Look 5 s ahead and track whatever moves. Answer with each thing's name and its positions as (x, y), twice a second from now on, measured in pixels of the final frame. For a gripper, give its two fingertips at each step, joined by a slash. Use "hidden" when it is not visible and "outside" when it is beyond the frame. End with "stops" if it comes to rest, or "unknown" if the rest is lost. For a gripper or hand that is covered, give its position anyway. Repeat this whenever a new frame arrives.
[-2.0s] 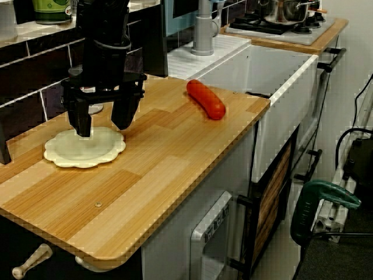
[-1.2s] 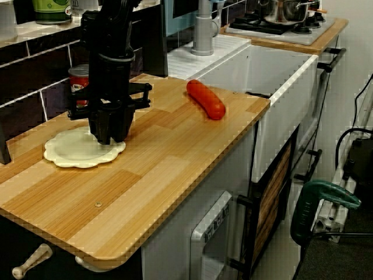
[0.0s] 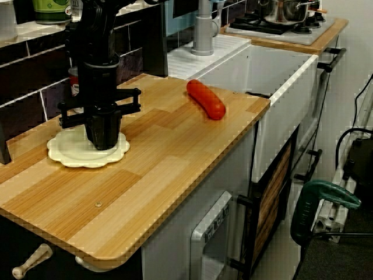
cream scalloped plate: (88, 147) (104, 139) (120, 132) (131, 126) (138, 121) (146, 116) (150, 113) stops
black robot gripper: (101, 149)/(108, 148) (116, 141)/(123, 139) (131, 132)/(138, 131) (142, 124)/(150, 121) (151, 115)/(160, 111) (160, 106)/(170, 102) (158, 102)/(173, 95) (140, 105)/(165, 93) (123, 108)/(158, 90) (121, 109)/(156, 93) (114, 95)/(150, 79)

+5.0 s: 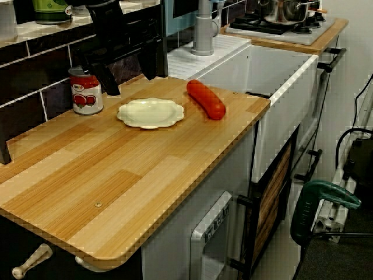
black robot gripper: (114, 95)/(150, 79) (122, 98)/(160, 87) (124, 98)/(164, 92) (120, 96)/(160, 89) (116, 94)/(156, 86) (143, 86)/(180, 80) (171, 77)/(205, 75) (198, 68)/(229, 69) (200, 76)/(230, 76) (197, 86)/(227, 86) (197, 92)/(226, 91)

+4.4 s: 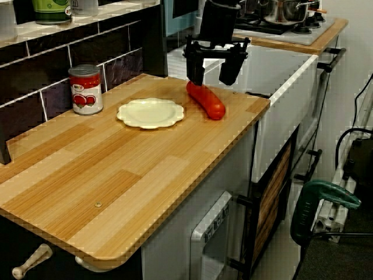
red toy sausage: (206, 99) (206, 99) (206, 99) (206, 99) (206, 99) (205, 100) (201, 97) (198, 90) (181, 95) (164, 102) (158, 109)
black robot gripper: (197, 85)/(227, 85) (197, 91)/(226, 90) (197, 98)/(225, 96) (196, 103)/(224, 101) (195, 105)/(224, 103) (196, 106)/(221, 103) (197, 104)/(217, 100) (194, 97)/(215, 92) (177, 102)/(199, 98) (160, 110)/(182, 105) (151, 117)/(178, 111)

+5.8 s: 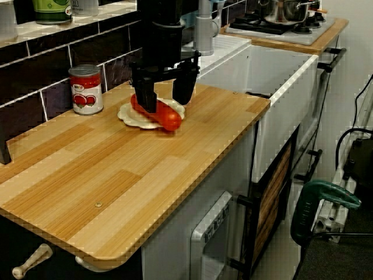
cream scalloped plate: (152, 113) (152, 113) (152, 113) (152, 113) (152, 113) (152, 113) (152, 113) (163, 108) (174, 103) (176, 98) (176, 97)
red toy sausage: (156, 111) (156, 111) (156, 111) (156, 111) (156, 111) (156, 111) (156, 111) (168, 106) (180, 101) (185, 96) (187, 95)
black robot gripper: (150, 113)/(181, 104) (136, 104)/(169, 95) (124, 104)/(156, 96) (118, 118)/(142, 112) (111, 133)/(128, 128) (113, 138)/(124, 135) (121, 138)/(127, 136) (140, 132)/(147, 130) (160, 126)/(167, 124) (167, 123)/(173, 121) (166, 124)/(173, 122)

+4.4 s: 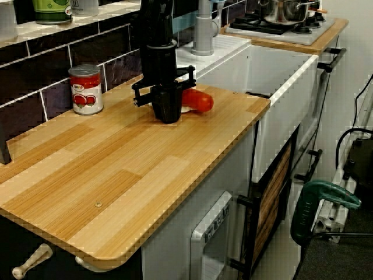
black robot gripper: (167, 123)/(174, 121) (166, 124)/(173, 122) (165, 125)/(172, 123) (156, 132)/(172, 124) (143, 142)/(174, 126) (148, 131)/(181, 118) (157, 118)/(191, 107) (170, 101)/(201, 90) (181, 81)/(210, 71) (183, 88)/(208, 77) (186, 94)/(207, 84)

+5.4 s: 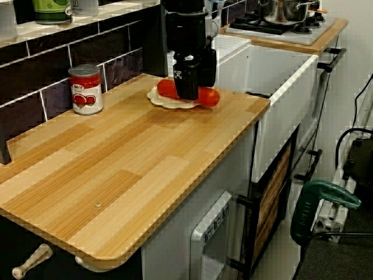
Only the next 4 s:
red toy sausage: (189, 93) (189, 93) (189, 93) (189, 93) (188, 93) (189, 93) (192, 91) (195, 89) (197, 88)
black robot gripper: (188, 99)/(206, 89) (188, 96)/(206, 85) (189, 93)/(207, 80) (189, 95)/(207, 82) (188, 101)/(205, 88) (188, 105)/(204, 93) (191, 104)/(206, 92) (194, 102)/(209, 90) (196, 101)/(210, 89)

